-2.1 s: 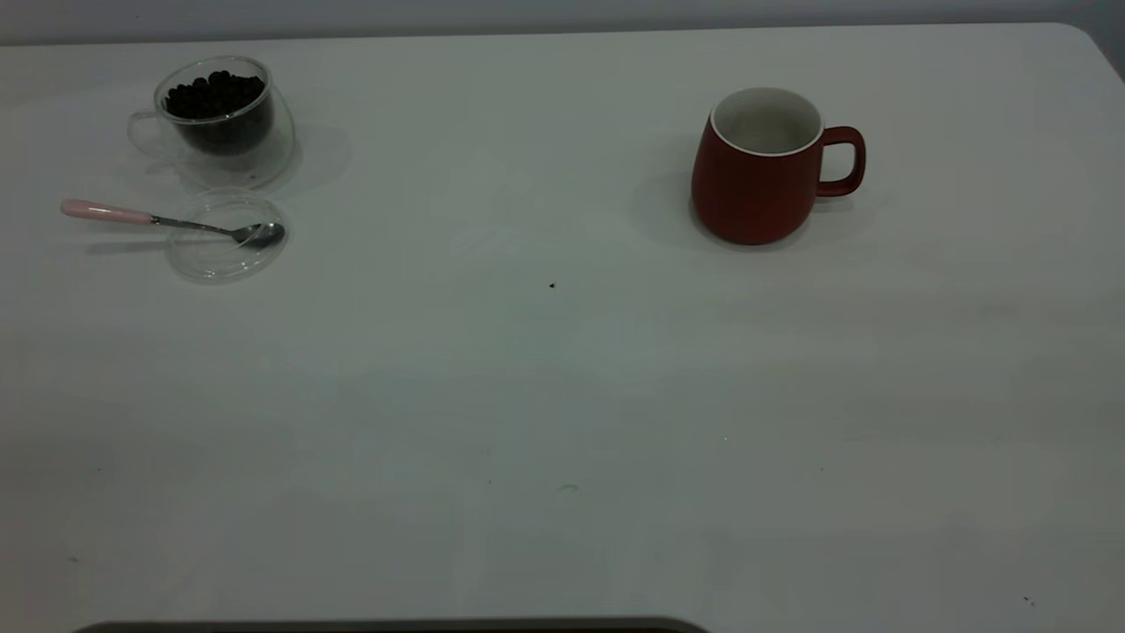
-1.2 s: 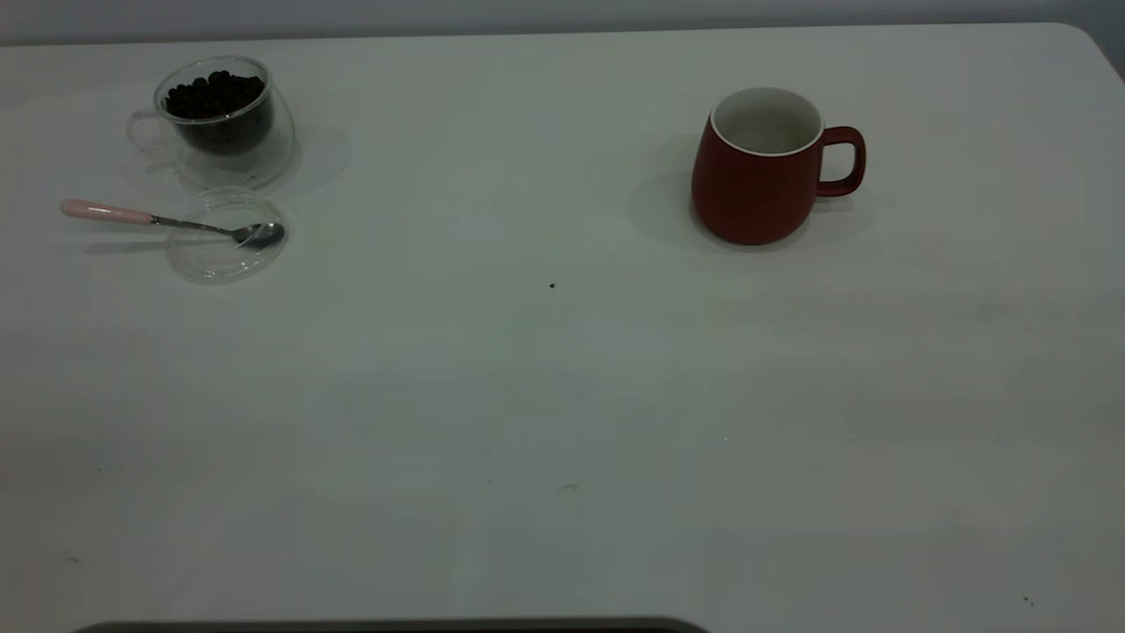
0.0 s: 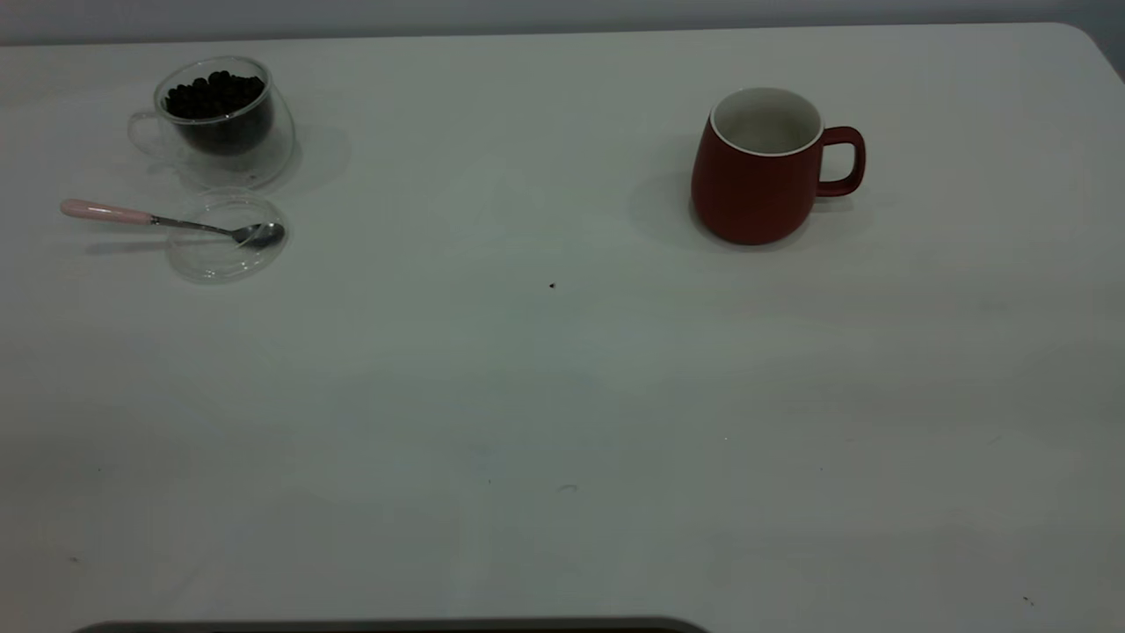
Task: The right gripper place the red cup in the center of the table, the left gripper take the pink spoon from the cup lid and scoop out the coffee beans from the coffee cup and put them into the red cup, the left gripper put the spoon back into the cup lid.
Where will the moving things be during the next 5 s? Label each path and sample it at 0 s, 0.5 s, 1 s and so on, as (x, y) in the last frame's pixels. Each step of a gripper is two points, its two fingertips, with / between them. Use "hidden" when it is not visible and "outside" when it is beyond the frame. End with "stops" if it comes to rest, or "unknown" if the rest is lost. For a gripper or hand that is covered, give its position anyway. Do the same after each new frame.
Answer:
red cup: (768, 165) (768, 165) (768, 165) (768, 165) (768, 165) (694, 164) (563, 171) (529, 176) stops
robot's right gripper: outside outside outside (954, 149)/(972, 97) (864, 168)/(869, 112) (750, 191)/(756, 133) (596, 188)/(617, 128) (558, 27)/outside outside outside outside

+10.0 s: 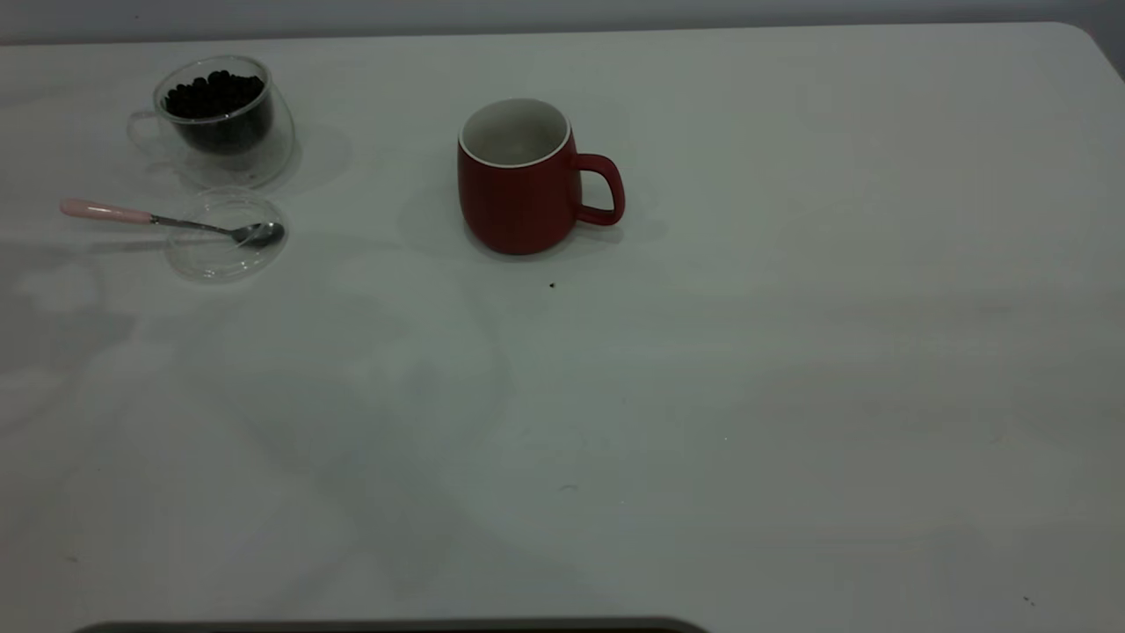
pink-handled spoon: (172, 222) (172, 222) (172, 222) (172, 222) (172, 222) (161, 204) (141, 171) (120, 138) (115, 107) (126, 76) (140, 60)
robot's left gripper: outside outside (7, 245)/(40, 209) (67, 260)/(91, 224) (114, 262)/(135, 227) (139, 247)/(157, 215) (147, 235)/(155, 220) (113, 202)/(117, 196) (34, 64)/(38, 56) (74, 52)/(79, 46) (86, 60)/(93, 56)

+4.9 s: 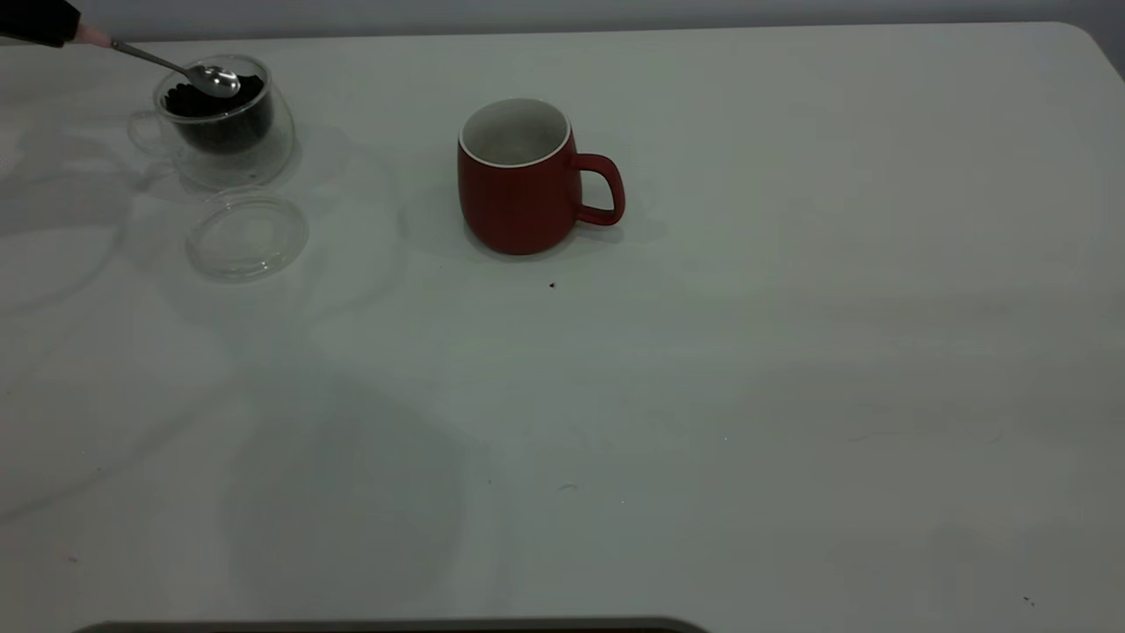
pink-handled spoon: (135, 53) (146, 78) (129, 89) (110, 95) (114, 94) (104, 92) (98, 84) (99, 83) (111, 55) (202, 45) (294, 34)
robot's left gripper: (88, 59)/(94, 54) (110, 95)/(116, 90) (78, 107)/(83, 99) (60, 116)/(63, 106) (86, 135)/(88, 124) (56, 127)/(57, 116) (52, 120)/(53, 108) (55, 120)/(55, 108) (55, 91)/(55, 78) (85, 65)/(85, 51) (238, 44)/(240, 30)

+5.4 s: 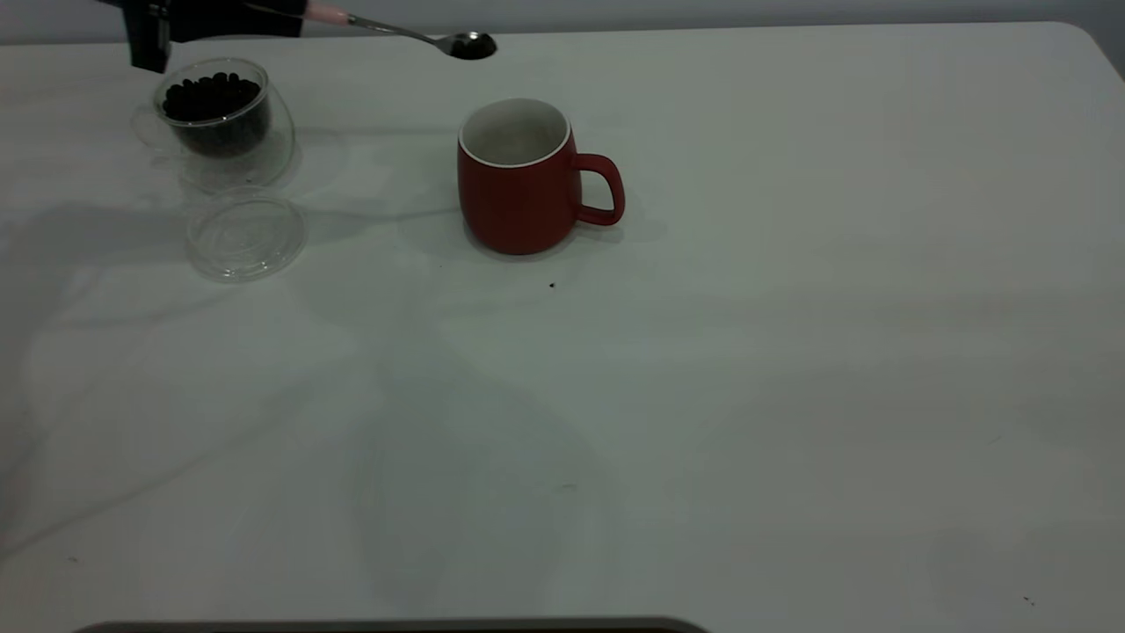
pink-handled spoon: (374, 25) (417, 54) (422, 71) (432, 69) (346, 63) (220, 67) (93, 162) (105, 215) (140, 218) (170, 213) (189, 234)
robot's left gripper: (322, 48)/(325, 34) (374, 69)/(379, 57) (379, 83)/(385, 74) (390, 80)/(395, 78) (349, 35)/(355, 30) (159, 81)/(164, 71) outside (48, 254)/(51, 243) (101, 261)/(105, 251) (135, 252)/(141, 243) (152, 276)/(158, 266)

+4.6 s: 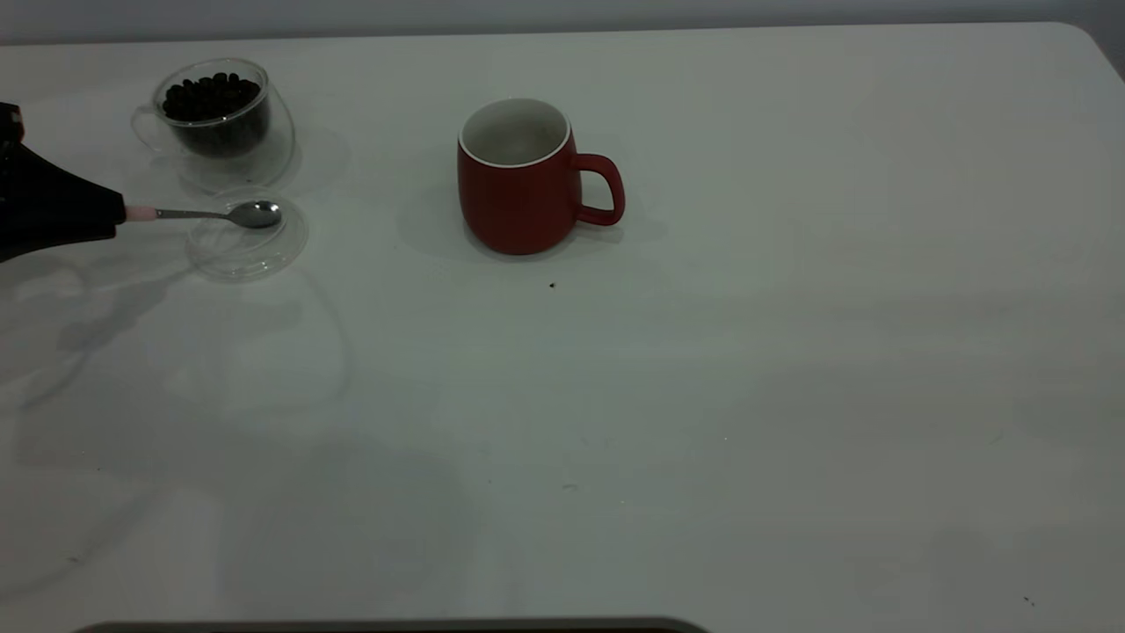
pink-handled spoon: (174, 213) (190, 236) (193, 233) (197, 231) (200, 229) (204, 241) stops
robot's left gripper: (136, 251)/(141, 241) (158, 280)/(163, 270) (168, 267)/(173, 258) (163, 270)/(174, 250) (160, 276)/(177, 245) (146, 301)/(176, 256) (104, 240)/(139, 204) (13, 107)/(65, 80) outside outside outside

